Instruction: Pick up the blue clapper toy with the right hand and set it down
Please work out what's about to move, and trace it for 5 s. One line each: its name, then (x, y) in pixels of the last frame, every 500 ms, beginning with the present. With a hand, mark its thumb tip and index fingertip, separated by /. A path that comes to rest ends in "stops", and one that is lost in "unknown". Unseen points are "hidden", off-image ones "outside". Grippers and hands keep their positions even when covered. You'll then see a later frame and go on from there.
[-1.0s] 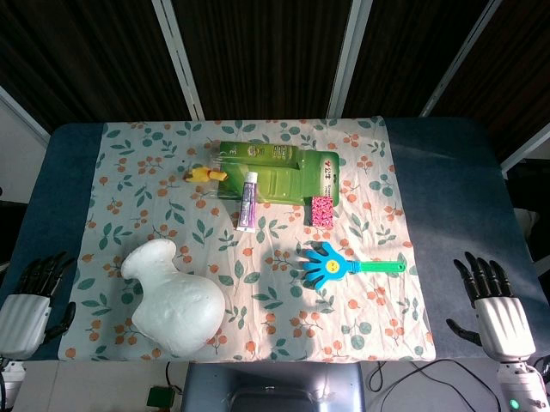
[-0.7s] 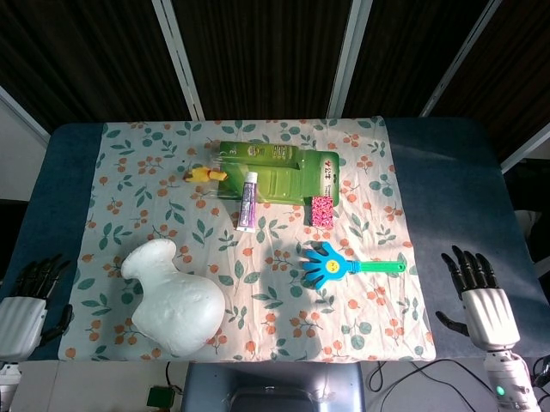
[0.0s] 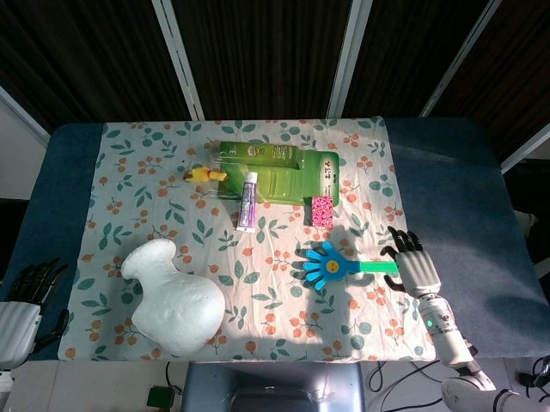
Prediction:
blue hand-shaped clapper toy: (345, 267) (345, 267) (345, 267) (345, 266) (343, 264) (337, 255) (337, 238) (333, 242) (324, 255) (347, 230) (332, 242)
right robot hand: (385, 276)/(382, 254) (372, 272)/(368, 255) (364, 274)/(361, 260) (362, 271)/(360, 261) (361, 270)/(359, 259) (356, 263)/(355, 252) (352, 255)/(353, 242) (347, 258)/(348, 244) (343, 265)/(342, 253) (359, 251)/(361, 238) (350, 256)/(350, 244)

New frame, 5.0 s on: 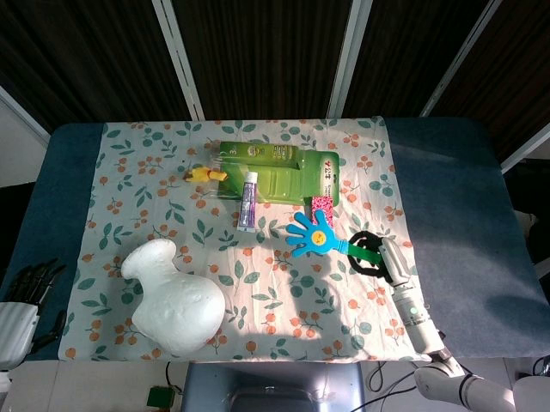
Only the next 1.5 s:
blue hand-shaped clapper toy: (332, 242) (329, 257) (333, 263) (335, 269)
right robot hand: (350, 256)/(350, 244) (352, 265)/(348, 255) (354, 270)/(349, 249) (377, 284)/(372, 236)

